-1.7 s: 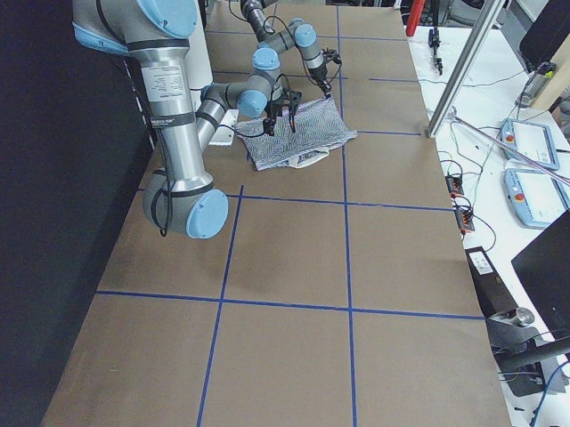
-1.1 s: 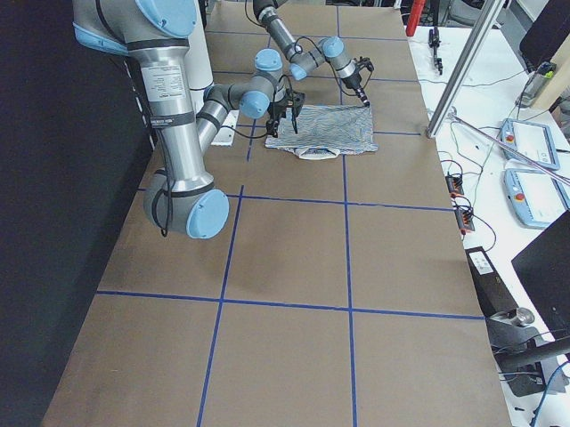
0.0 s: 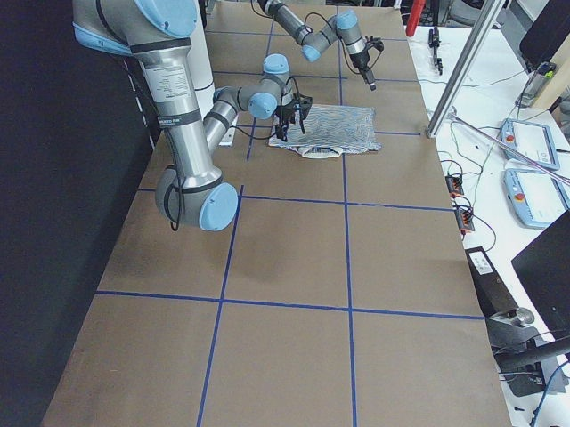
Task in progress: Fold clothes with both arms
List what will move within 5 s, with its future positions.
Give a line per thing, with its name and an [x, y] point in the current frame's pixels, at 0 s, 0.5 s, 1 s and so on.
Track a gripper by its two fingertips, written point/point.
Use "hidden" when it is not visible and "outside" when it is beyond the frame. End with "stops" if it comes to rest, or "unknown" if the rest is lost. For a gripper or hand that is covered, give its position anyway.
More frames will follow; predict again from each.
robot's left gripper: [368, 85]/[374, 92] [347, 67]/[352, 74] [335, 64]/[338, 70] stops
robot's right gripper: [292, 124]/[285, 141] [292, 127]/[287, 141] [285, 128]/[284, 140] [280, 134]/[281, 145] [277, 137]/[279, 148] [276, 138]/[278, 148] [275, 140]/[278, 150] [275, 142]/[277, 152] [277, 146]/[280, 156] [277, 152]/[280, 161] [287, 143]/[291, 152]

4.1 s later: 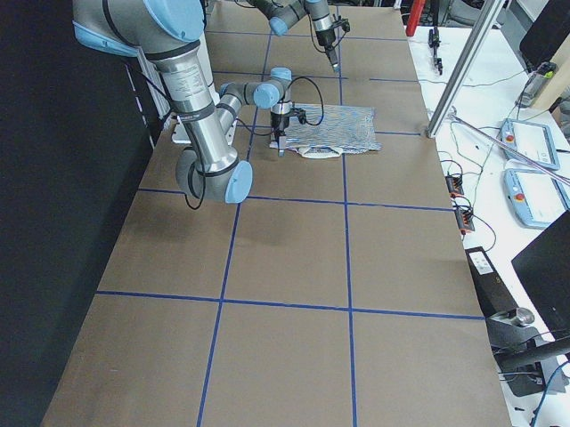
robot's right gripper: [277, 147]/[280, 157] [277, 152]/[281, 161] [289, 141]/[293, 151] [296, 139]/[301, 148] [296, 142]/[301, 151] [298, 147]/[303, 156] [303, 157]/[309, 167] [311, 156]/[318, 166] [328, 137]/[336, 146] [332, 141]/[340, 150] [331, 147]/[339, 156]

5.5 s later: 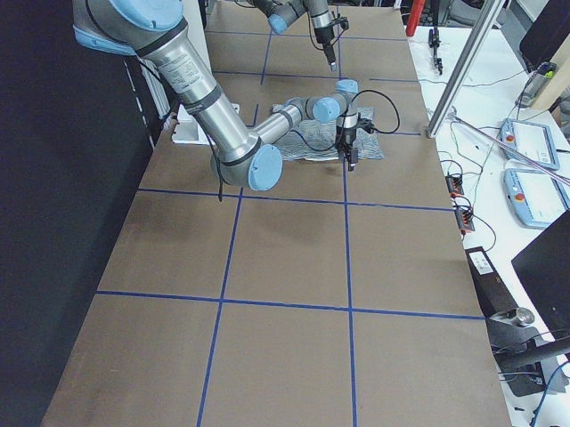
robot's left gripper: [331, 66]/[334, 72] [331, 66]/[334, 72] [308, 82]/[314, 88] [278, 98]/[287, 107] [273, 101]/[281, 111] [273, 104]/[281, 113] [274, 105]/[281, 114] [274, 104]/[281, 114] [274, 105]/[280, 114] [276, 111]/[276, 111] [275, 105]/[276, 105]
robot's right gripper: [340, 160]/[349, 169] [353, 157]/[363, 169] [340, 137]/[347, 151] [323, 127]/[328, 143] [322, 125]/[326, 141] [321, 125]/[325, 141] stops

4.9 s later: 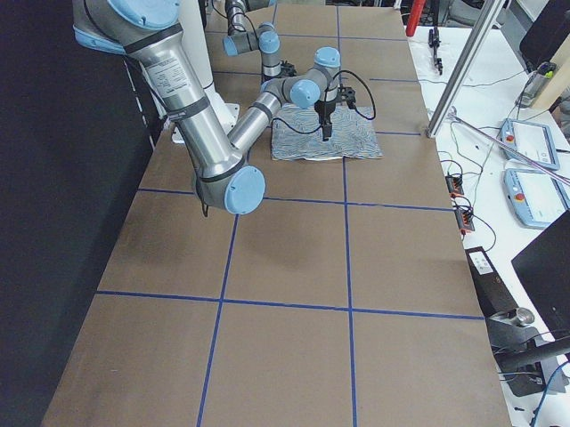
robot's right gripper: [321, 124]/[324, 140] [308, 118]/[303, 134] [295, 121]/[282, 133] [287, 129]/[273, 140] [286, 131]/[272, 141] [283, 134]/[269, 144] stops

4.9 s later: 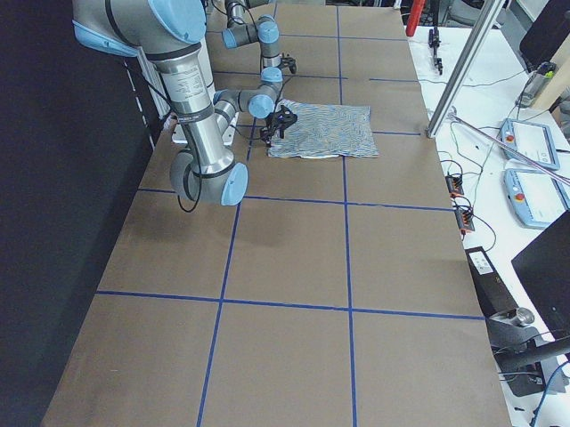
striped shirt: [322, 131] [322, 131] [323, 130] [322, 130] [316, 129] [310, 128] [311, 127] [316, 128] [320, 128] [327, 129] [334, 129]
robot's left gripper: [276, 102]/[276, 103] [276, 102]/[277, 102] [277, 102]/[277, 102] [276, 102]/[276, 102] [273, 101]/[273, 102] [261, 99]/[262, 100] [265, 98]/[266, 98] [285, 91]/[286, 91] [292, 94]/[292, 95] [309, 93]/[309, 93] [341, 97]/[342, 97]
robot's right gripper: [282, 137]/[269, 146] [280, 139]/[271, 145] [279, 138]/[276, 140] [279, 137]/[278, 137] [276, 133]/[275, 134] [264, 130]/[263, 130] [271, 127]/[270, 128] [291, 124]/[290, 124] [304, 124]/[303, 125] [321, 123]/[320, 124] [355, 127]/[354, 129]

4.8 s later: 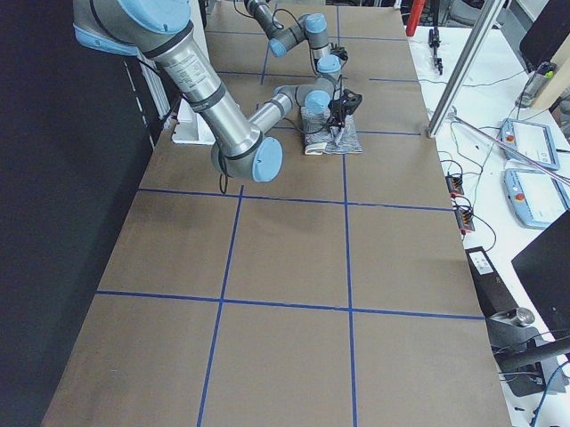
robot's left gripper: [327, 97]/[328, 97] [349, 92]/[352, 96] [353, 82]/[358, 90] [347, 64]/[351, 72] [345, 59]/[348, 67] [345, 59]/[348, 67] [347, 52]/[350, 60] [349, 25]/[349, 34] outside/[340, 8] outside/[329, 9] outside/[324, 6]
robot's right gripper: [339, 125]/[339, 126] [367, 128]/[362, 137] [372, 117]/[366, 133] [355, 125]/[357, 137] [351, 136]/[357, 145] [372, 147]/[380, 156] [384, 156]/[391, 170] [396, 191]/[405, 213] [365, 216]/[374, 243] [339, 238]/[348, 266] [314, 265]/[319, 295]

